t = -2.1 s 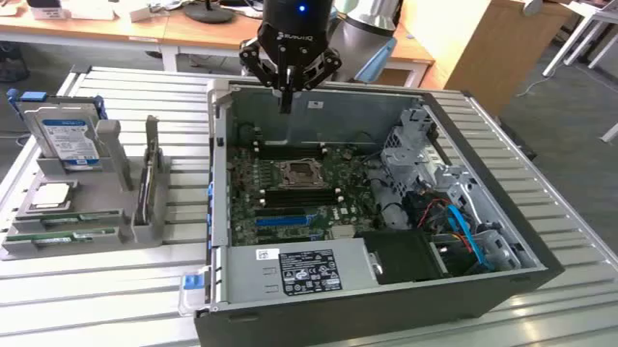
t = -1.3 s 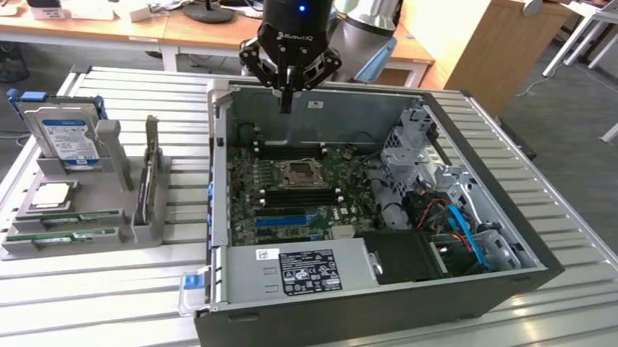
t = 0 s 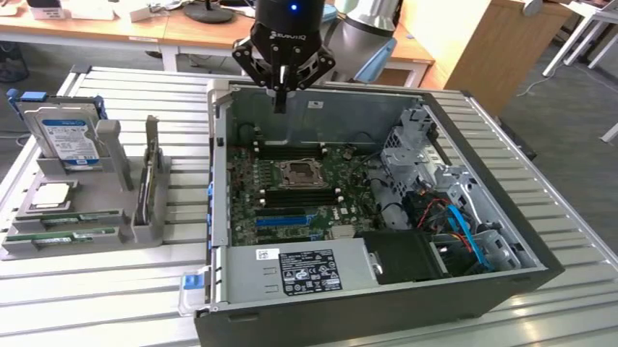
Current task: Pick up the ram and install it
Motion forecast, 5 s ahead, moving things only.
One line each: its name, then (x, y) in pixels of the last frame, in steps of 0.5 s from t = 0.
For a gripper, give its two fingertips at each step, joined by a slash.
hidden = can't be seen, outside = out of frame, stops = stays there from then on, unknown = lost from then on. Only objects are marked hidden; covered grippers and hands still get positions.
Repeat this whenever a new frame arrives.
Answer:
black Robotiq gripper: (277, 113)/(283, 113) (272, 113)/(277, 113) (266, 113)/(272, 113) (260, 113)/(266, 113) (253, 113)/(259, 113) (247, 112)/(253, 112) (240, 112)/(246, 112) (233, 112)/(239, 112) (225, 111)/(231, 111) (216, 111)/(222, 111) (206, 111)/(212, 111)

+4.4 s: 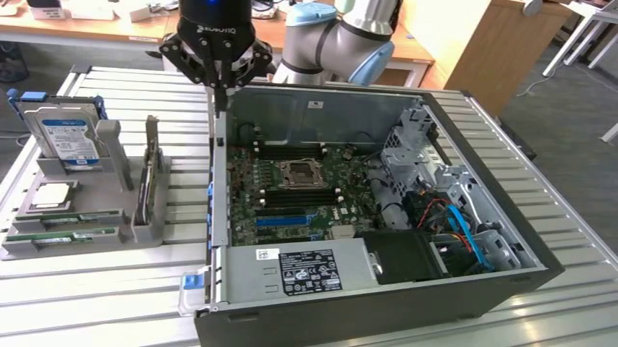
black Robotiq gripper: (218, 111)/(224, 111) (208, 111)/(214, 111) (198, 111)/(205, 111) (189, 110)/(195, 110) (180, 110)/(186, 110) (169, 110)/(176, 110) (159, 110)/(166, 110) (149, 110)/(156, 110) (139, 110)/(147, 110) (130, 109)/(137, 109) (121, 109)/(128, 109)

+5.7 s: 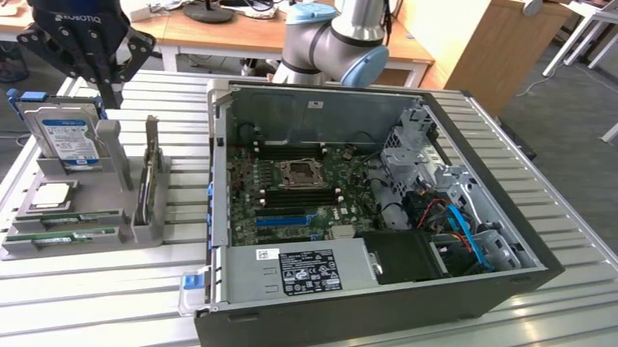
black Robotiq gripper: (109, 109)/(117, 109) (101, 109)/(108, 109) (92, 109)/(100, 109) (84, 109)/(92, 109) (77, 109)/(84, 109) (69, 109)/(76, 109) (61, 109)/(69, 109) (54, 109)/(62, 109) (47, 109)/(55, 109) (43, 109)/(51, 109) (39, 109)/(48, 109)

